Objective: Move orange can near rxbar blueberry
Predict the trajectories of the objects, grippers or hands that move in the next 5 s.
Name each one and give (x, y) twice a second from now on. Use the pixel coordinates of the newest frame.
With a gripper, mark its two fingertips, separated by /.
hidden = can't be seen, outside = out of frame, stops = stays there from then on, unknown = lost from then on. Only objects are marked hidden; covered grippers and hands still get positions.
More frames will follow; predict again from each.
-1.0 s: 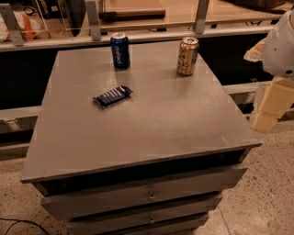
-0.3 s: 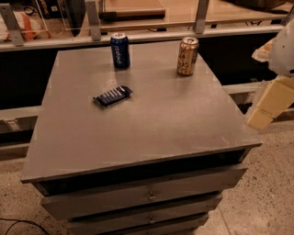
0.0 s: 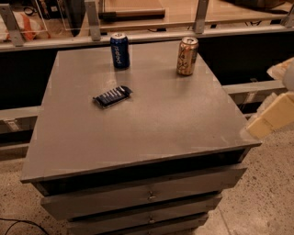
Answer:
robot gripper: (243, 134)/(269, 71) (235, 132)/(269, 83) (228, 112)/(265, 73) (223, 99)/(258, 66) (216, 95)/(251, 65) (203, 88)/(235, 62) (190, 83)/(221, 58) (179, 77)/(209, 55) (172, 69)/(197, 51) (173, 62)/(186, 51) (170, 60)/(180, 50)

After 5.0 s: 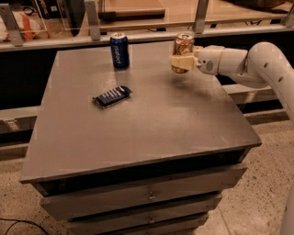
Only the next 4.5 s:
orange can: (183, 53) (175, 56) (156, 71) (148, 75) (141, 80) (136, 83) stops
robot gripper: (170, 60)/(180, 50) (162, 63)/(172, 51) (142, 80)/(153, 64) (135, 85)/(145, 69) (128, 89)/(138, 73) (123, 93)/(134, 76) (124, 94)/(136, 76) (127, 97)/(143, 74) (133, 105)/(159, 67) (149, 101)/(179, 66)

